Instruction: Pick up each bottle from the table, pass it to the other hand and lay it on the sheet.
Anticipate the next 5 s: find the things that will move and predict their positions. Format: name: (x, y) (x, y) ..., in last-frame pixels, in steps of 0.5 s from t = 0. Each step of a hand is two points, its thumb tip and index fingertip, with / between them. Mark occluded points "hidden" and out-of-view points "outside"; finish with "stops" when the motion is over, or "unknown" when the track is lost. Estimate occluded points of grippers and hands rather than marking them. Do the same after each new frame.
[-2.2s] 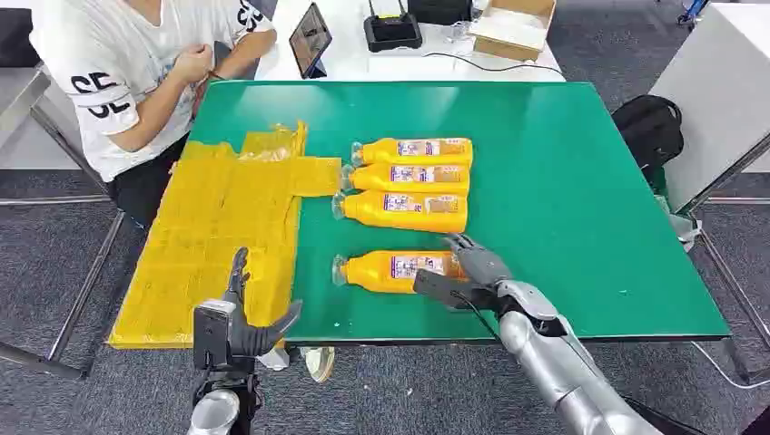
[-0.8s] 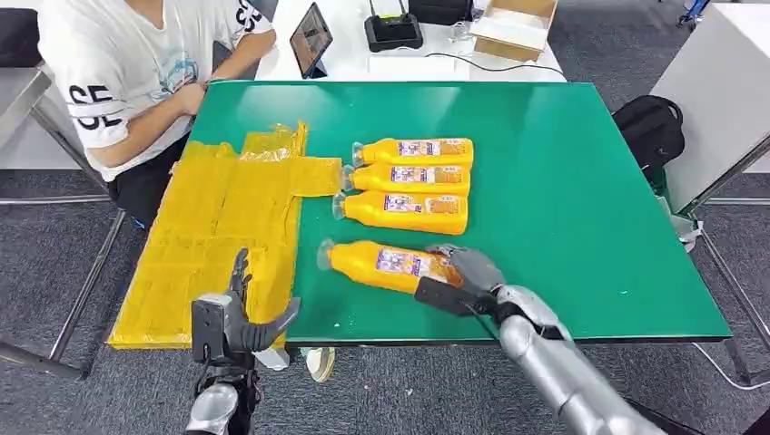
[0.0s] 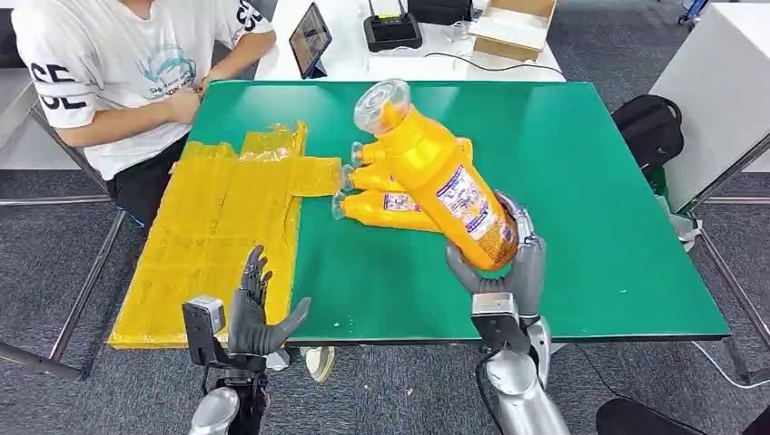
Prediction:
orange detergent bottle: (443, 181) (395, 214) (342, 260) (302, 297) (306, 300) (304, 299) (234, 229) (202, 208) (215, 236) (219, 246) (221, 253)
orange detergent bottle: (403, 211) (403, 211) (403, 211) (403, 211) (403, 211) (403, 211) (403, 211) (403, 211) (417, 239) (420, 266) (420, 270)
white handheld controller: hidden hidden hidden hidden hidden hidden (728, 373) (691, 372) (676, 376) (685, 382) (728, 380)
left robot hand: (308, 299)/(260, 246) (318, 299)/(286, 232) (323, 304)/(293, 233) (329, 308)/(300, 238) (336, 309)/(310, 256) (336, 306)/(312, 254) (270, 229)/(212, 209) (236, 215)/(211, 179) (241, 242)/(232, 208) (245, 252)/(238, 218) (257, 267)/(244, 210)
right robot hand: (450, 246)/(498, 193) (414, 279)/(451, 217) (364, 319)/(390, 257) (324, 351)/(341, 289) (318, 351)/(339, 293) (309, 360)/(332, 281) (331, 345)/(333, 257) (347, 325)/(369, 225) (327, 319)/(373, 220) (316, 317)/(366, 223) (319, 316)/(367, 225)
human hand on the left: (190, 90)/(201, 96) (192, 93)/(202, 97) (195, 90)/(204, 95) (196, 88)/(206, 93) (195, 89)/(205, 95) (197, 87)/(206, 93) (215, 60)/(228, 70) (324, 155)/(339, 176) (369, 219)/(372, 254) (372, 243)/(373, 284) (215, 63)/(223, 88)
human hand on the right: outside outside outside outside outside outside (760, 373)/(716, 342) (720, 361)/(680, 342) (706, 370)/(669, 347) (716, 373)/(675, 354) (752, 377)/(707, 357)

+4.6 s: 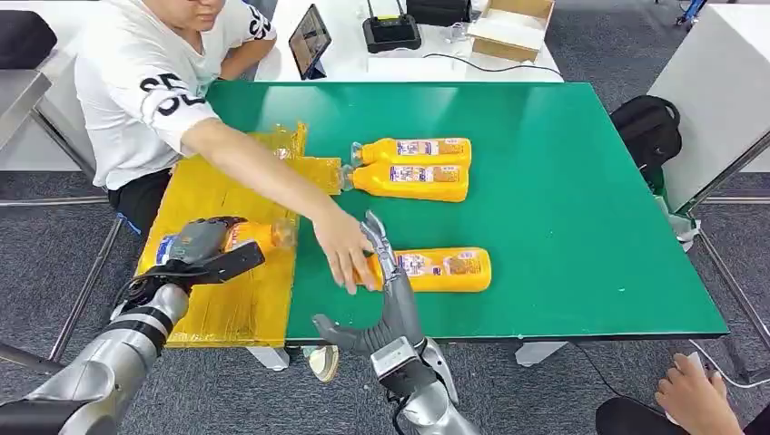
orange detergent bottle: (219, 246) (221, 255) (220, 256) (219, 257) (221, 252) (224, 246) (224, 142) stops
orange detergent bottle: (420, 270) (420, 270) (420, 270) (420, 270) (419, 269) (419, 268) (417, 268) (416, 257) (432, 227) (447, 197) (381, 230)
white handheld controller: (687, 383) (739, 380) (747, 392) (756, 404) (755, 407) (752, 409) (748, 409) (748, 409) hidden hidden hidden
left robot hand: (245, 252)/(238, 219) (260, 270)/(245, 208) (228, 249)/(182, 202) (196, 227)/(119, 197) (207, 230)/(128, 199) (227, 239)/(155, 203) (236, 245)/(170, 207) (250, 248)/(188, 207) (274, 256)/(218, 208) (298, 265)/(248, 210) (333, 291)/(297, 220)
right robot hand: (315, 317)/(365, 224) (320, 316)/(368, 226) (348, 303)/(386, 214) (377, 291)/(404, 202) (400, 294)/(412, 215) (421, 300)/(417, 234) (440, 296)/(439, 231) (440, 288)/(431, 238) (443, 268)/(458, 218) (446, 247)/(485, 198) (399, 280)/(428, 221)
human hand on the left: (372, 246)/(373, 288) (176, 17)/(185, 38) (184, 36)/(194, 53) (193, 56)/(203, 67) (187, 133)/(179, 153) (178, 224)/(147, 257) (173, 125)/(168, 149) (165, 147)/(173, 173) (167, 170)/(167, 198) (169, 194)/(161, 223) (170, 198)/(159, 228)
human hand on the right: (718, 374)/(676, 356) (760, 377)/(715, 357) (764, 389)/(728, 371) (767, 400)/(742, 385) (767, 408)/(737, 391) (765, 415)/(727, 394) (765, 416)/(722, 394) (765, 416)/(723, 394) outside outside outside

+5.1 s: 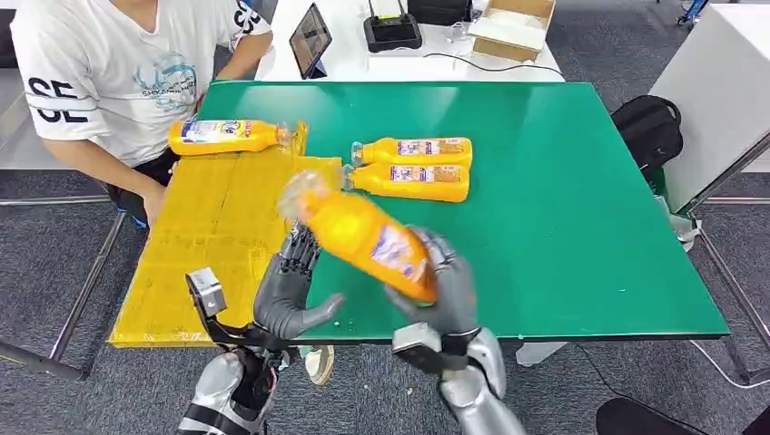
orange detergent bottle: (363, 240) (310, 270) (306, 281) (309, 286) (299, 275) (254, 239) (205, 218) (197, 244) (201, 256) (205, 256) (209, 258)
orange detergent bottle: (408, 180) (408, 180) (408, 180) (408, 180) (408, 180) (408, 180) (408, 180) (408, 180) (428, 231) (431, 281) (424, 278)
white handheld controller: hidden hidden hidden hidden hidden hidden (678, 390) (654, 394) (660, 398) (711, 395) (741, 387)
left robot hand: (340, 297)/(308, 222) (347, 299)/(321, 210) (344, 304)/(320, 215) (343, 300)/(320, 235) (334, 286)/(302, 237) (292, 246)/(238, 210) (236, 228)/(213, 189) (231, 257)/(225, 214) (237, 266)/(231, 227) (245, 264)/(231, 209) (266, 256)/(255, 207)
right robot hand: (387, 290)/(413, 228) (342, 317)/(359, 252) (328, 329)/(342, 263) (325, 333)/(334, 261) (316, 339)/(330, 258) (320, 334)/(336, 249) (346, 316)/(340, 233) (343, 317)/(330, 233) (340, 317)/(327, 234) (338, 316)/(325, 234) (350, 308)/(338, 231)
human hand on the left: (170, 198)/(159, 228) (170, 198)/(159, 228) (170, 198)/(159, 228) (170, 198)/(159, 228) (169, 198)/(158, 228) (169, 198)/(158, 228) (169, 165)/(168, 193) (303, 159)/(314, 154) (369, 220)/(380, 236) (360, 279)/(360, 305) (344, 211)/(357, 202)
human hand on the right: outside outside outside outside outside outside (706, 382)/(669, 361) (680, 384)/(646, 364) (688, 389)/(648, 372) (740, 393)/(689, 374) (763, 382)/(715, 362)

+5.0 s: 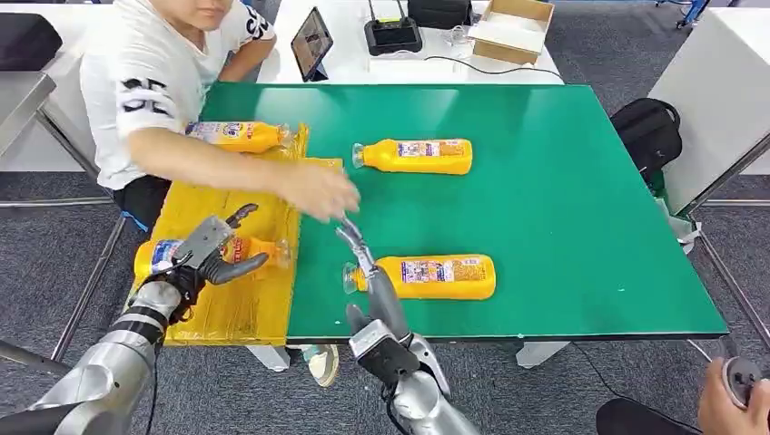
orange detergent bottle: (209, 258) (208, 258) (208, 258) (208, 258) (208, 258) (208, 258) (208, 258) (208, 258) (207, 255) (212, 167) (215, 164)
orange detergent bottle: (424, 278) (424, 278) (424, 278) (423, 276) (423, 270) (417, 266) (404, 267) (391, 267) (446, 183) (361, 236) (323, 258)
white handheld controller: (741, 387) (765, 405) hidden hidden hidden (762, 411) hidden hidden hidden hidden hidden
left robot hand: (266, 256)/(255, 207) (225, 205)/(173, 168) (210, 222)/(130, 179) (230, 242)/(158, 195) (243, 249)/(176, 201) (251, 253)/(190, 206) (254, 253)/(194, 206) (257, 254)/(200, 208) (280, 263)/(229, 215) (315, 285)/(290, 220) (319, 291)/(303, 217)
right robot hand: (350, 308)/(338, 231) (322, 311)/(338, 236) (371, 298)/(387, 220) (403, 300)/(413, 233) (431, 300)/(438, 234) (444, 301)/(450, 238) (436, 304)/(441, 248) (426, 305)/(433, 255) (452, 250)/(499, 203) (397, 291)/(425, 230) (362, 314)/(385, 250)
human hand on the left: (344, 211)/(357, 202) (135, 162)/(130, 183) (166, 192)/(157, 224) (167, 193)/(157, 224) (167, 195)/(157, 227) (167, 197)/(156, 228) (165, 196)/(155, 227) (147, 198)/(146, 214) (164, 230)/(149, 249) (162, 149)/(156, 168) (166, 145)/(160, 165)
human hand on the right: (763, 382)/(715, 362) (768, 397)/(754, 383) (768, 406)/(760, 389) outside outside (762, 424)/(734, 400) (761, 425)/(734, 404) outside outside outside outside

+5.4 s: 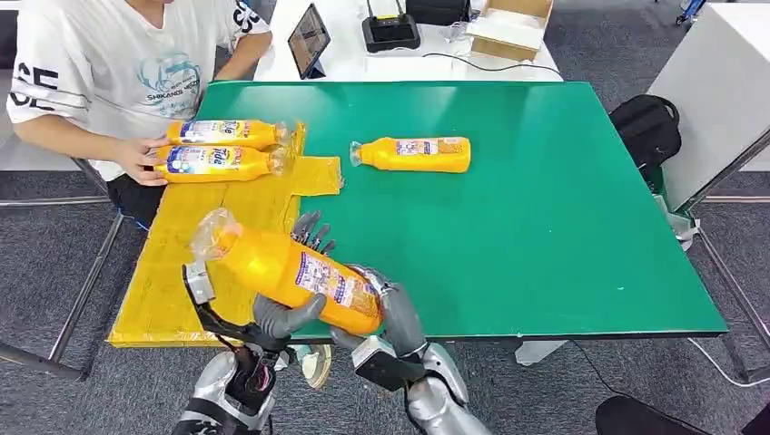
orange detergent bottle: (292, 275) (290, 277) (282, 266) (269, 247) (248, 226) (212, 217) (197, 236) (207, 251) (215, 251) stops
orange detergent bottle: (414, 154) (414, 154) (414, 154) (414, 154) (414, 154) (414, 156) (423, 240) (425, 279) stops
white handheld controller: hidden hidden hidden hidden (730, 403) (674, 391) (654, 385) (655, 390) (690, 386) (733, 389) (759, 400)
left robot hand: (322, 297)/(313, 214) (324, 297)/(308, 236) (320, 284)/(292, 237) (313, 263)/(269, 224) (290, 239)/(225, 216) (242, 229)/(184, 203) (218, 248)/(194, 208) (224, 262)/(213, 223) (237, 268)/(223, 216) (233, 248)/(213, 197) (209, 219)/(168, 186)
right robot hand: (333, 333)/(353, 267) (326, 334)/(345, 269) (328, 333)/(343, 268) (337, 332)/(346, 264) (362, 320)/(360, 252) (387, 306)/(379, 232) (388, 306)/(376, 228) (387, 307)/(372, 229) (389, 305)/(375, 229) (384, 302)/(380, 229) (385, 304)/(397, 235)
human hand on the left: (168, 142)/(164, 162) (168, 142)/(164, 162) (168, 141)/(162, 163) (168, 139)/(159, 164) (205, 107)/(207, 125) (361, 136)/(356, 161) (383, 220)/(384, 255) (386, 261)/(384, 297) (271, 118)/(274, 141) (169, 5)/(179, 14) (151, 2)/(160, 8)
human hand on the right: outside outside outside outside (757, 400)/(727, 389) (701, 383)/(665, 364) (680, 376)/(647, 355) (681, 379)/(643, 360) (719, 380)/(671, 358) (755, 386)/(715, 364) (768, 397)/(751, 379)

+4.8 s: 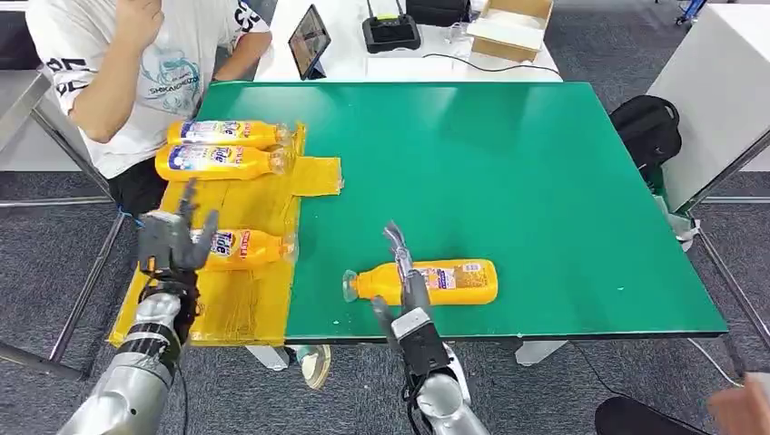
orange detergent bottle: (218, 249) (218, 249) (218, 249) (214, 241) (201, 207) (202, 190) stops
orange detergent bottle: (425, 284) (425, 284) (425, 282) (424, 276) (419, 272) (397, 262) (398, 265) (386, 230) (364, 231) (342, 243) (319, 255)
left robot hand: (215, 213)/(192, 180) (200, 228)/(131, 194) (207, 241)/(122, 202) (243, 254)/(174, 206) (258, 254)/(196, 206) (268, 252)/(211, 204) (272, 254)/(216, 208) (273, 248)/(212, 196) (289, 253)/(240, 194) (309, 262)/(278, 196) (328, 270)/(315, 198)
right robot hand: (375, 302)/(386, 231) (399, 308)/(412, 241) (420, 308)/(435, 249) (438, 300)/(456, 247) (445, 299)/(450, 238) (433, 293)/(419, 244) (433, 295)/(420, 247) (415, 274)/(424, 224) (394, 280)/(409, 228) (375, 294)/(390, 239) (355, 308)/(371, 250)
human hand on the left: (149, 2)/(159, 6) (153, 2)/(162, 10) (158, 65)/(165, 81) (163, 203)/(153, 232) (153, 186)/(138, 207) (129, 204)/(131, 231) (155, 208)/(149, 233) stops
human hand on the right: (768, 394)/(747, 376) (768, 400)/(757, 384) (768, 405)/(761, 389) (768, 415)/(757, 400) (768, 419)/(755, 404) (768, 421)/(751, 406) outside outside outside outside outside

